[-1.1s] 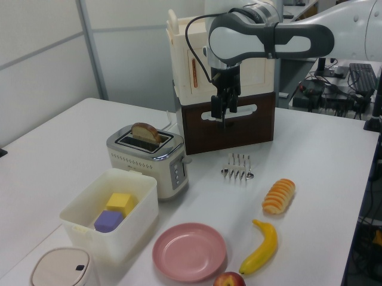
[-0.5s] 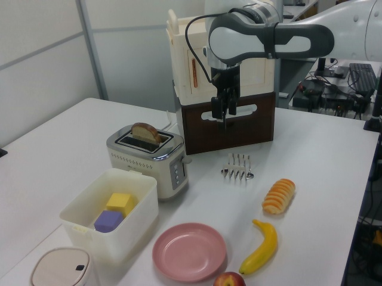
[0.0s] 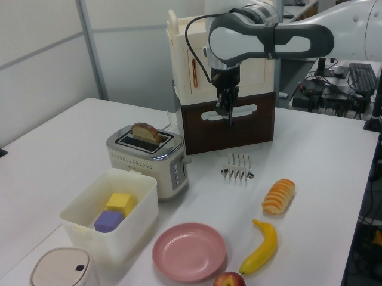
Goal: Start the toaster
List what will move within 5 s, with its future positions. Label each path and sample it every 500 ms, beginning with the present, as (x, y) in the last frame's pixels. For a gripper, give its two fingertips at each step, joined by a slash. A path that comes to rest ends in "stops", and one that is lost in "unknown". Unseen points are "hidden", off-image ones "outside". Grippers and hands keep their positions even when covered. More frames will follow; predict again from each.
toaster lever: (187, 160) (187, 160) (187, 160) (187, 160) (187, 160) (187, 161) (187, 165) (188, 168) (188, 171) (188, 174) (189, 175)
slice of bread: (146, 138) (146, 138) (146, 138) (146, 138) (146, 138) (146, 138) (147, 141) (147, 143) (148, 146) (149, 148) (149, 149)
gripper: (228, 124)/(227, 124) (227, 127)/(227, 127) (217, 135)/(217, 135) (203, 144)/(203, 144) (198, 152)/(198, 153) (191, 159)/(191, 159) (190, 165)/(190, 165) (187, 165)/(187, 165) (187, 169)/(187, 170) (188, 172)/(188, 172) (188, 174)/(188, 174)

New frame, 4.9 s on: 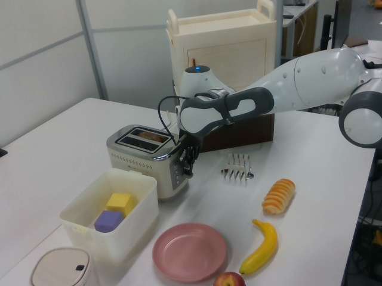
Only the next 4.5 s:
toaster lever: (189, 175) (189, 176) (189, 176) (189, 176) (188, 174) (187, 167) (186, 160) stops
slice of bread: (149, 149) (149, 149) (149, 150) (149, 150) (149, 148) (147, 142) (146, 138) stops
gripper: (188, 173)/(188, 173) (188, 174)/(188, 174) (188, 174)/(188, 175) (188, 174)/(188, 174) (187, 173)/(187, 173) (186, 165)/(186, 165) (192, 153)/(192, 153) (199, 143)/(198, 144) (211, 130)/(204, 138) (219, 121)/(207, 136)

